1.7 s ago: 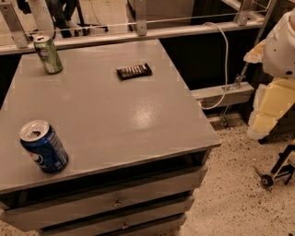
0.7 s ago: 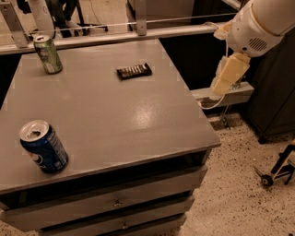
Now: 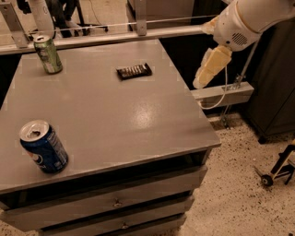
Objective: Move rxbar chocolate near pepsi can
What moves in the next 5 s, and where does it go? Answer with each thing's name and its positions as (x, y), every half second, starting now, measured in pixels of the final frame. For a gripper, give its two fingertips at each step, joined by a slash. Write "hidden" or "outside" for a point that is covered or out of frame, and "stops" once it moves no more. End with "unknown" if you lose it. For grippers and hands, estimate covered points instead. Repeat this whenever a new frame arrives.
black RXBAR chocolate bar: (134, 72) (134, 72) (134, 72) (134, 72) (134, 72) (134, 72) (134, 71) (134, 71) (135, 71) (135, 70) (140, 82)
robot gripper with yellow fingers: (197, 86)/(203, 29) (176, 75)/(186, 28) (159, 72)/(170, 32) (146, 73)/(158, 38) (141, 75)/(152, 43) (138, 77)/(150, 47) (135, 76)/(142, 56) (133, 73)/(135, 64) (133, 72)/(134, 66) (133, 71)/(132, 66) (137, 71)/(135, 67)

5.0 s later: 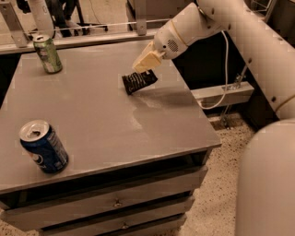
black RXBAR chocolate bar: (140, 82) (131, 97) (127, 110) (127, 118) (127, 119) (127, 119) (127, 119) (127, 119) (127, 119) (126, 120) (124, 122)
robot gripper with yellow fingers: (137, 71)/(135, 67) (129, 85)/(126, 82) (123, 92)/(120, 88) (119, 94)/(115, 90) (118, 94)/(115, 89) (122, 100)/(121, 88) (125, 106)/(128, 86) (133, 117)/(136, 78) (138, 124)/(138, 83) (138, 127)/(138, 89) (132, 124)/(131, 100)

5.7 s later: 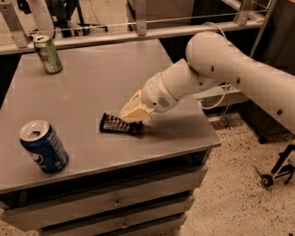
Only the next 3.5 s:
black RXBAR chocolate bar: (121, 124) (107, 116) (96, 118) (89, 122) (87, 124) (88, 128) stops
robot gripper with yellow fingers: (124, 119)/(121, 115) (109, 110)/(106, 106) (98, 111)/(95, 106) (90, 115)/(87, 111) (88, 118)/(85, 113) (83, 132)/(87, 105) (101, 131)/(108, 87) (121, 126)/(128, 72)

